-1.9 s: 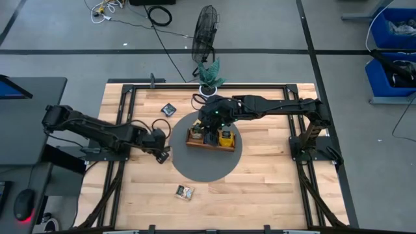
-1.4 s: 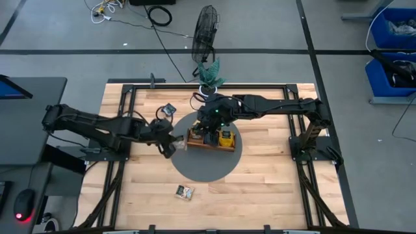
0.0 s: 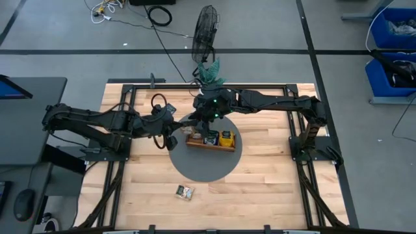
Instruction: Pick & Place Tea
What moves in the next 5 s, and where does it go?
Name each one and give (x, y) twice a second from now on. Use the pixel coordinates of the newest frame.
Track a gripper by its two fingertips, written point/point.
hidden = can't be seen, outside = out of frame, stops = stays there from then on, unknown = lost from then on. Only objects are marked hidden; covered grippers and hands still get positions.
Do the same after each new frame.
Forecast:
brown tea packet: (188, 129) (187, 125) (185, 121) (189, 119) (196, 125) (196, 132) stops
robot's left gripper: (182, 124)/(182, 124) (182, 122)/(183, 123) (167, 108)/(169, 112) (152, 107)/(153, 110) (151, 106)/(152, 109) (149, 103)/(150, 105) stops
robot's right gripper: (187, 125)/(189, 119) (189, 121)/(189, 121) (193, 113)/(193, 113) (190, 114)/(190, 114) (202, 123)/(202, 123) (202, 130)/(202, 130) (199, 131)/(199, 131) (199, 134)/(199, 134) (200, 133)/(200, 133) (199, 134)/(199, 132) (195, 130)/(197, 123)

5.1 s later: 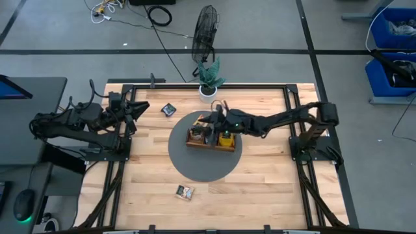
robot's left gripper: (149, 103)/(150, 105) (156, 102)/(158, 103) (163, 100)/(165, 101) (171, 102)/(173, 103) (182, 101)/(183, 102) stops
robot's right gripper: (196, 127)/(198, 120) (212, 116)/(213, 115) (218, 113)/(218, 113) (223, 110)/(223, 110) (224, 113)/(224, 113) (216, 117)/(217, 117) (208, 119)/(214, 121) (203, 119)/(208, 121) stops

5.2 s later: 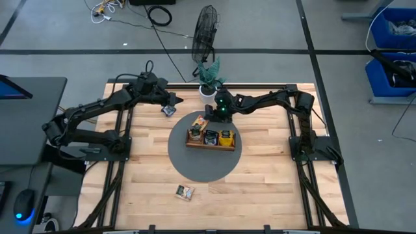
yellow-orange tea packet: (200, 123) (199, 123) (198, 124) (197, 125) (196, 121) (195, 112) (200, 94) (202, 88) (202, 89) (200, 91) (198, 109)
robot's left gripper: (182, 100)/(183, 100) (182, 100)/(183, 100) (182, 100)/(183, 101) (182, 101)/(183, 101) (182, 101)/(183, 101) (182, 100)/(183, 100) (185, 88)/(186, 87) (188, 91)/(190, 90) (195, 92)/(196, 92) (195, 93)/(195, 93) (191, 105)/(191, 105)
robot's right gripper: (204, 119)/(210, 121) (204, 118)/(209, 120) (204, 120)/(208, 121) (203, 123)/(206, 124) (204, 122)/(204, 122) (202, 110)/(202, 110) (208, 95)/(208, 95) (211, 88)/(211, 88) (210, 90)/(210, 90) (208, 94)/(208, 94) (214, 107)/(216, 105)

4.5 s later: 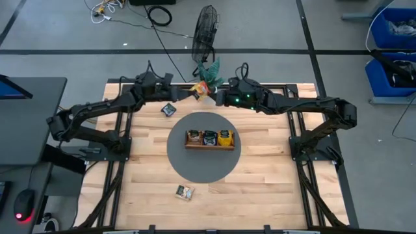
yellow-orange tea packet: (200, 91) (198, 109) (195, 126) (194, 138) (194, 139) (194, 141) (196, 129) (201, 107) (206, 85) (202, 82) (197, 83)
robot's left gripper: (195, 93)/(195, 93) (191, 105)/(191, 105) (187, 129)/(187, 129) (189, 137)/(189, 137) (189, 142)/(189, 142) (189, 142)/(189, 142) (190, 141)/(190, 141) (193, 123)/(191, 125) (195, 95)/(193, 98) (194, 86)/(193, 89) (194, 87)/(194, 88)
robot's right gripper: (208, 94)/(208, 94) (214, 107)/(216, 105) (220, 111)/(220, 109) (211, 125)/(211, 124) (199, 137)/(199, 134) (197, 144)/(197, 141) (199, 144)/(199, 143) (206, 130)/(206, 130) (213, 89)/(213, 89) (203, 84)/(203, 84) (198, 86)/(198, 86)

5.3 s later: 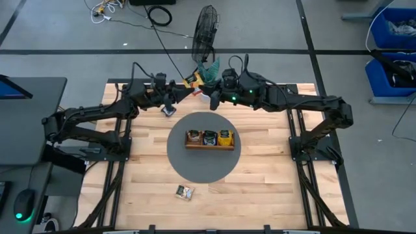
yellow-orange tea packet: (194, 84) (197, 100) (200, 116) (199, 118) (199, 119) (199, 120) (209, 115) (218, 127) (225, 137) stops
robot's left gripper: (194, 88)/(194, 88) (196, 102)/(196, 102) (197, 117)/(197, 117) (197, 120)/(197, 120) (196, 121)/(196, 121) (196, 121)/(196, 121) (195, 117)/(195, 120) (184, 100)/(185, 103) (180, 93)/(180, 96) stops
robot's right gripper: (199, 86)/(199, 86) (209, 98)/(212, 94) (211, 104)/(213, 98) (205, 114)/(206, 108) (201, 116)/(202, 111) (201, 117)/(201, 116) (210, 112)/(210, 111) (224, 118)/(224, 118) (228, 136)/(228, 136) (228, 138)/(228, 138) (226, 141)/(226, 141)

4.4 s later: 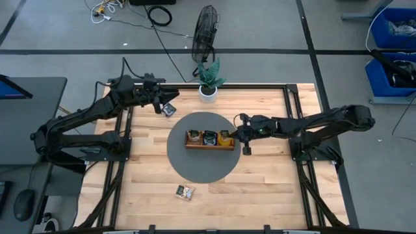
robot's left gripper: (179, 91)/(180, 94) (179, 91)/(180, 94) (179, 91)/(180, 94) (178, 93)/(180, 96) (177, 115)/(178, 118) (176, 131)/(176, 134) (177, 165)/(178, 167) (183, 187)/(186, 188) (177, 191)/(182, 192) stops
robot's right gripper: (228, 137)/(228, 137) (226, 141)/(226, 141) (226, 143)/(226, 140) (223, 134)/(224, 127) (222, 130)/(223, 129) (223, 138)/(224, 138) (226, 149)/(226, 149) (227, 152)/(227, 152) stops

